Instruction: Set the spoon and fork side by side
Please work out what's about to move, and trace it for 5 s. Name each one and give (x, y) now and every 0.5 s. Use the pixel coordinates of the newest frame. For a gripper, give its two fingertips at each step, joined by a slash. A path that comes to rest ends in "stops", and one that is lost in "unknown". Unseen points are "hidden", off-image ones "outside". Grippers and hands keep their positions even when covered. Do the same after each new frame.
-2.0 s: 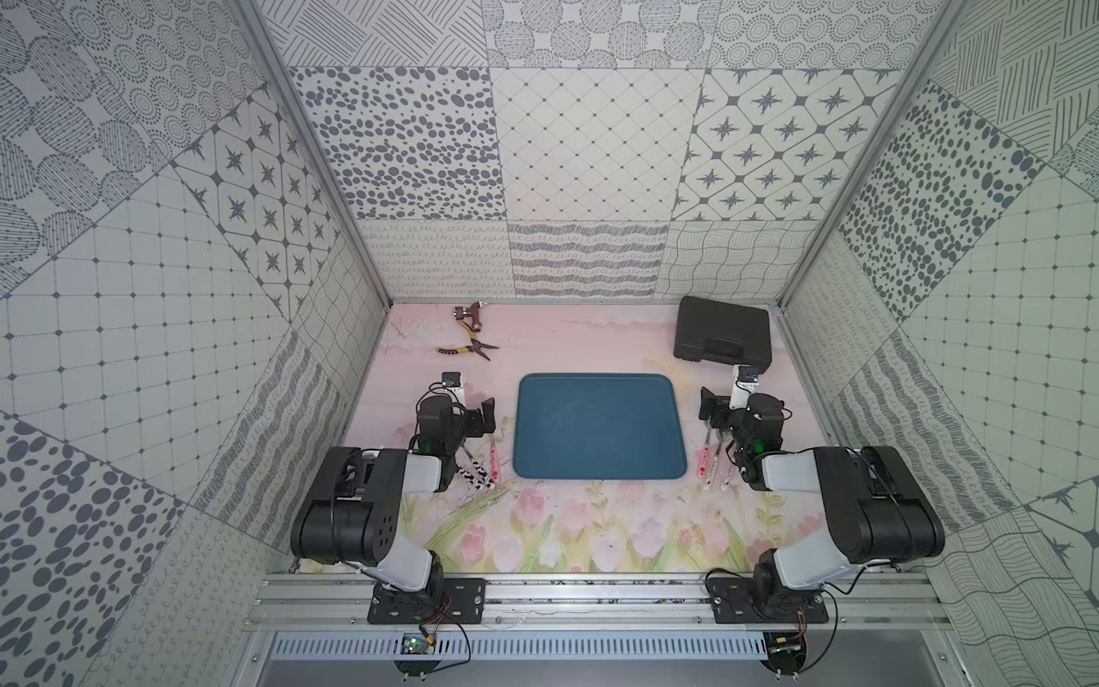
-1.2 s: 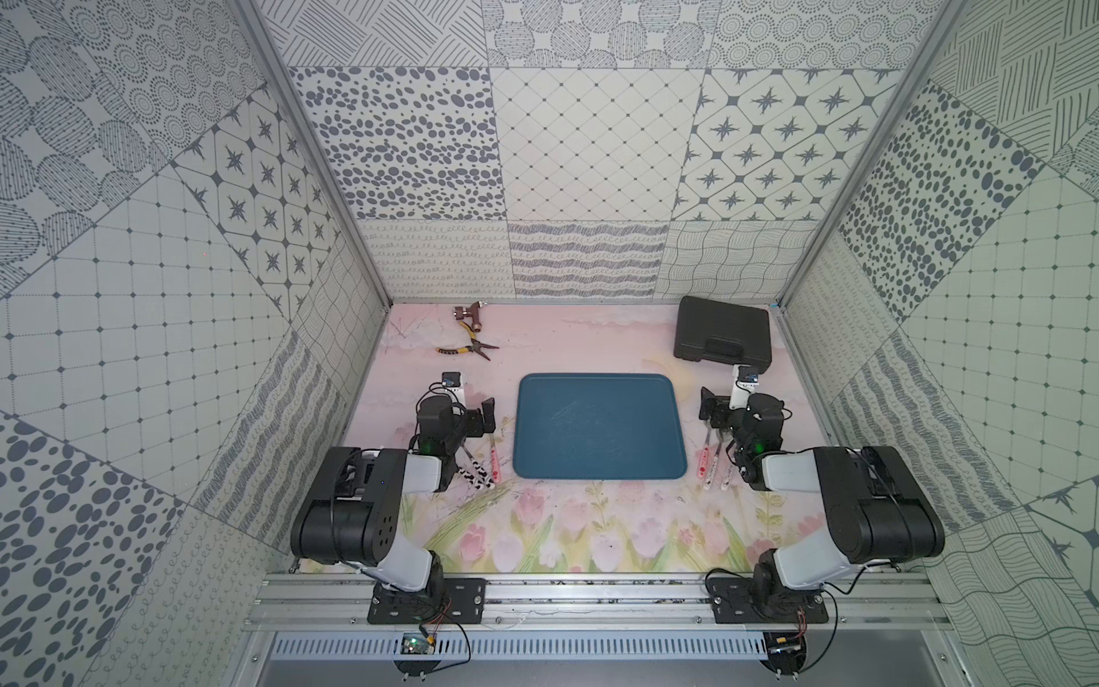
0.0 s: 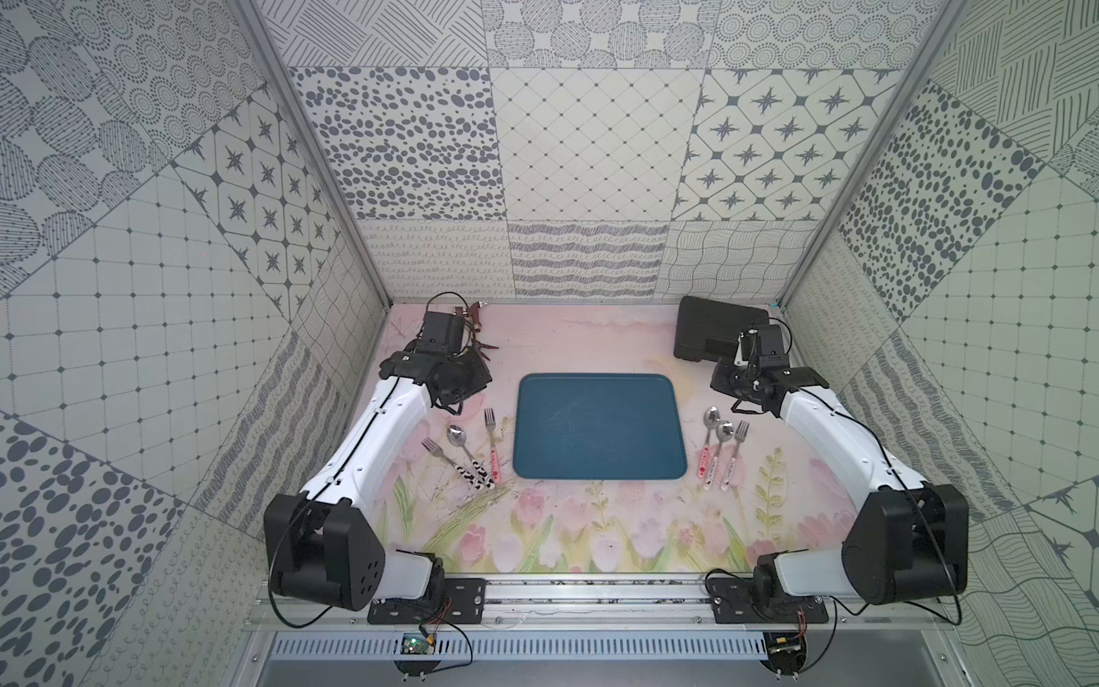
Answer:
fork with pink handle: (493, 443) (493, 443) (493, 443) (493, 443) (493, 443) (498, 431) (523, 421) (538, 424) stops
robot's left gripper: (477, 383)/(484, 379) (485, 469)/(504, 462) (488, 469)/(502, 465) (489, 464)/(502, 460) (491, 464)/(497, 462) (496, 449)/(502, 447) (529, 428)/(535, 427) (537, 439)/(543, 439) (539, 446)/(545, 445) (532, 447)/(548, 446) (528, 415)/(555, 412)
robot's right gripper: (718, 377)/(724, 379) (706, 391)/(716, 394) (705, 394)/(715, 397) (705, 395)/(713, 397) (705, 396)/(713, 398) (703, 398)/(711, 400) (704, 398)/(711, 401) (705, 400)/(712, 402) (705, 400)/(713, 402) (705, 401)/(716, 405) (715, 428)/(727, 432)

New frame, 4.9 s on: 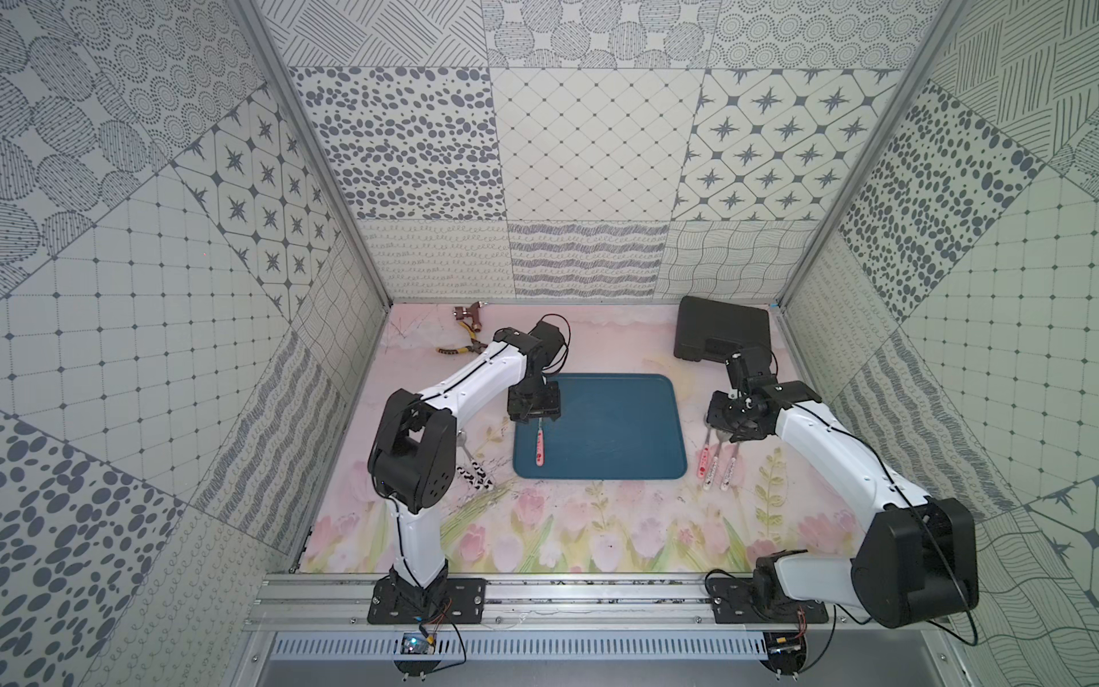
spoon with pink handle: (708, 441) (708, 441) (708, 441) (708, 441) (707, 441) (700, 437) (683, 423) (584, 414) (565, 421) (559, 427) (557, 429)
robot's left gripper: (530, 422)/(555, 420) (521, 415)/(548, 411) (528, 423)/(553, 418) (529, 427)/(555, 421) (528, 429)/(553, 424) (526, 431)/(552, 426) (525, 430)/(550, 425) (476, 423)/(500, 411) (468, 431)/(491, 418) stops
robot's right gripper: (714, 418)/(726, 422) (703, 445)/(716, 450) (701, 450)/(715, 456) (699, 456)/(712, 462) (696, 460)/(706, 464) (697, 461)/(704, 464) (676, 440)/(682, 442) (577, 433)/(583, 433) (558, 439)/(564, 439) (554, 447)/(560, 447) (552, 449)/(558, 449)

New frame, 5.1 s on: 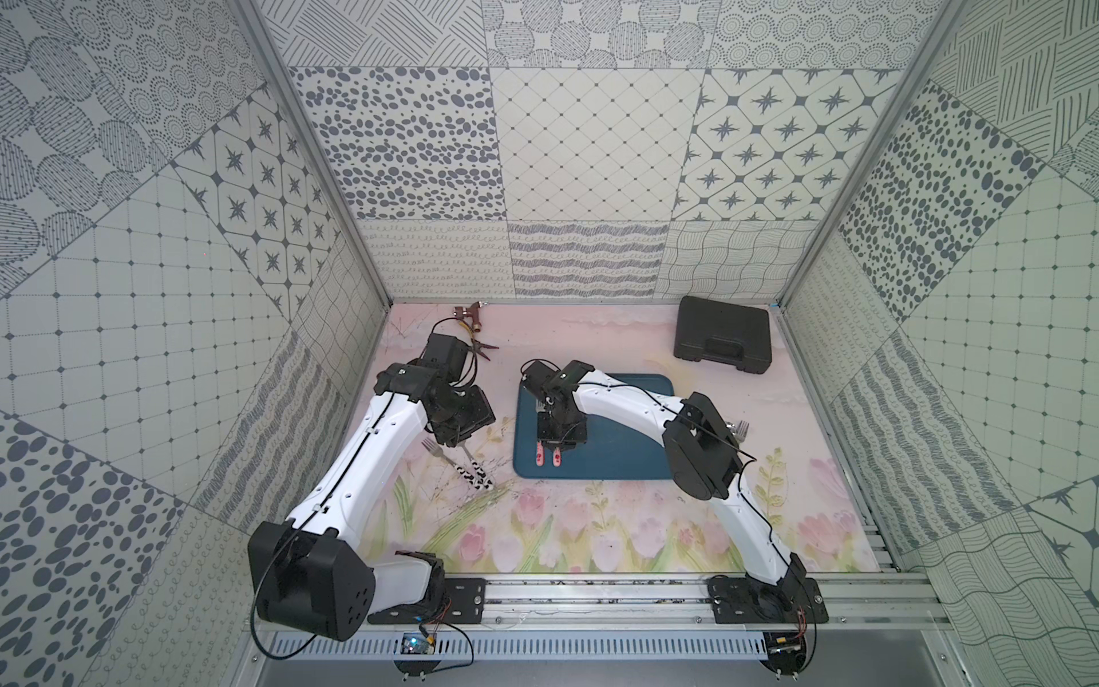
fork with white handle: (733, 455) (733, 455) (733, 455) (733, 455) hidden hidden (733, 455) (733, 455) (714, 441) (618, 416) (584, 420)
robot's left gripper: (470, 434)/(493, 420) (471, 434)/(494, 420) (471, 432)/(494, 418) (477, 435)/(500, 420) (487, 435)/(511, 422) (494, 436)/(517, 423) (496, 435)/(520, 423) (498, 432)/(521, 420) (500, 432)/(523, 421) (494, 427)/(517, 416) (487, 429)/(511, 417)
robot's right gripper: (552, 450)/(558, 450) (549, 450)/(559, 451) (566, 425)/(582, 427) (692, 457)/(707, 464) (717, 474)/(731, 485) (722, 476)/(737, 487) (720, 477)/(730, 485) (719, 478)/(725, 483) (709, 465)/(715, 470) (610, 438)/(617, 440) (580, 445)/(586, 445)

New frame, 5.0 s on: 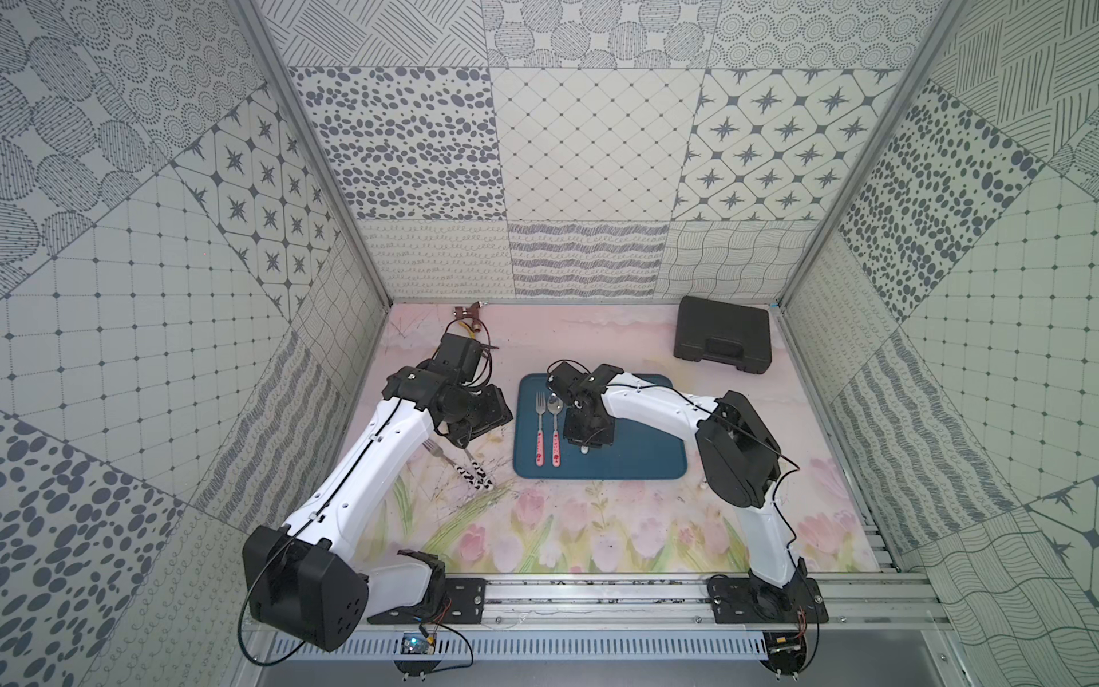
spoon with white handle: (714, 455) hidden hidden (714, 455) (714, 455) (714, 455) (714, 455) (713, 452) (692, 428) (621, 405) (605, 419)
robot's right gripper: (581, 443)/(588, 444) (581, 454)/(588, 455) (583, 453)/(591, 454) (588, 445)/(603, 446) (701, 463)/(718, 472) (701, 475)/(718, 486) (701, 474)/(712, 482) (703, 475)/(709, 480) (681, 449)/(687, 452) (613, 427)/(619, 428) (599, 445)/(605, 446)

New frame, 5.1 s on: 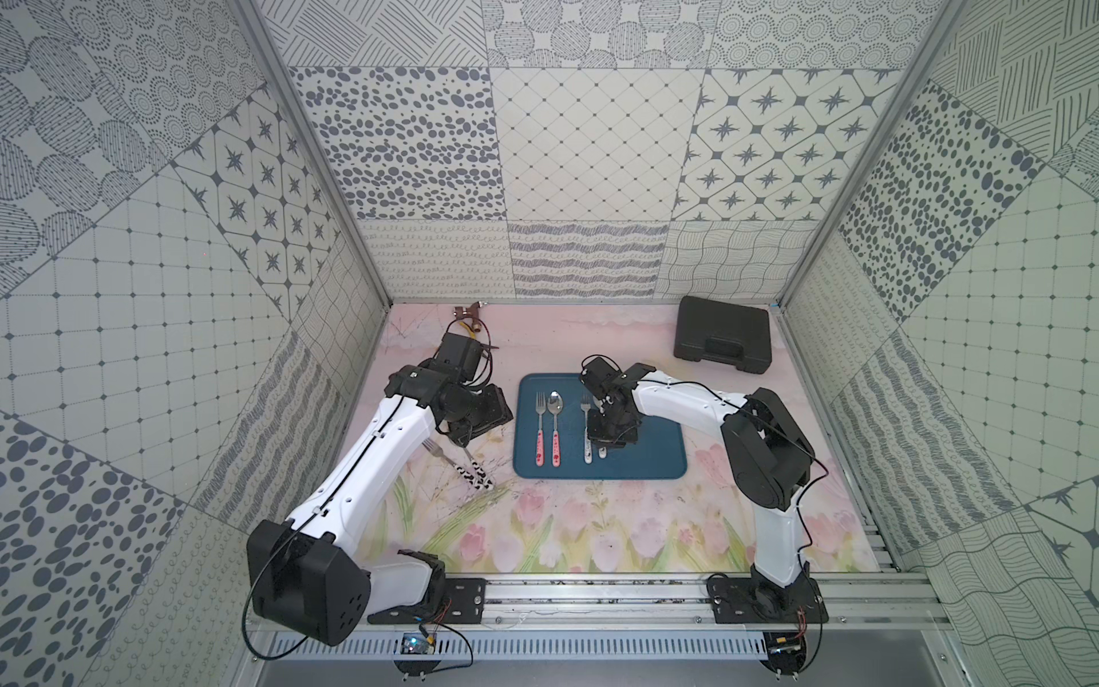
fork with cow-print handle: (453, 464) (453, 464) (453, 464) (453, 464) (453, 464) (453, 464) (453, 464) (453, 464) (452, 458) (488, 428) (579, 396)
robot's left gripper: (487, 428)/(511, 416) (487, 428)/(511, 416) (487, 428)/(511, 416) (487, 429)/(511, 417) (482, 441)/(507, 428) (453, 487)/(469, 469) (461, 489)/(473, 472) (465, 485)/(472, 476) (462, 481)/(466, 475) (492, 435)/(498, 430) (597, 412)/(603, 410)
robot's right gripper: (598, 446)/(604, 447) (596, 451)/(602, 451) (594, 451)/(602, 453) (605, 441)/(619, 443) (640, 415)/(668, 420) (651, 418)/(673, 422) (657, 419)/(677, 423) (657, 420)/(675, 423) (656, 422)/(674, 425) (669, 413)/(686, 417) (699, 408)/(716, 415)

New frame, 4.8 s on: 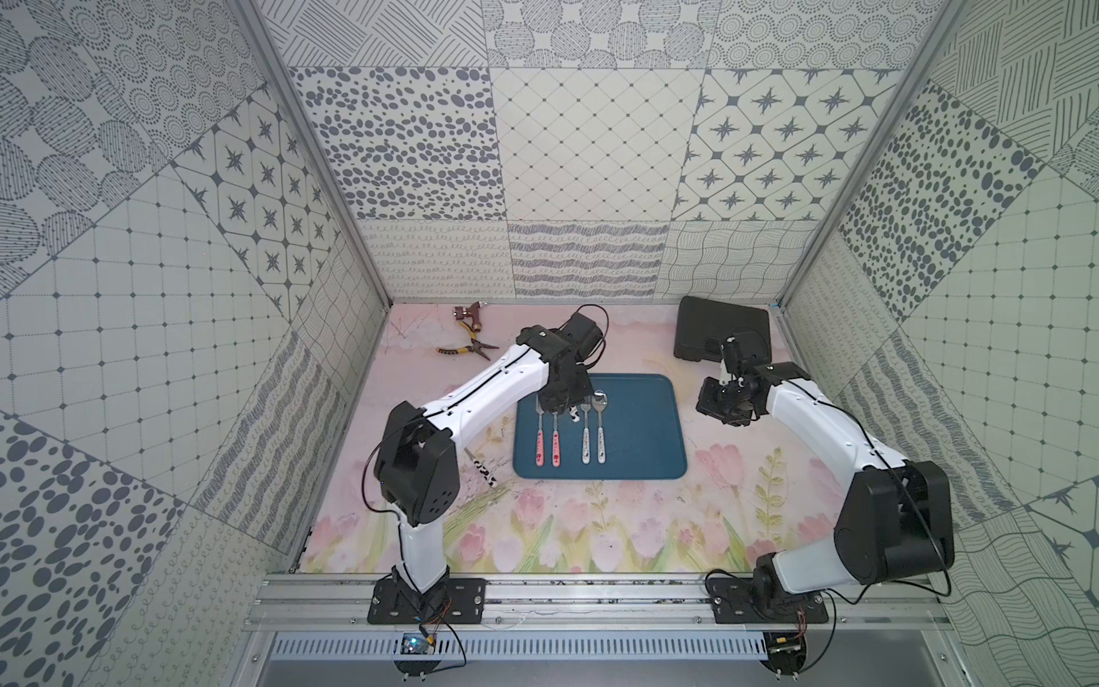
fork with cow-print handle: (560, 390) (618, 408) (626, 423) (623, 430) stops
robot's left gripper: (568, 403)/(575, 401) (629, 425)/(636, 425) (626, 440)/(632, 440) (623, 446)/(630, 446) (622, 447)/(632, 447) (622, 418)/(645, 417) (492, 459)/(511, 449) (479, 476)/(494, 465) (482, 476)/(495, 466) (486, 476)/(492, 471) (491, 461)/(497, 457)

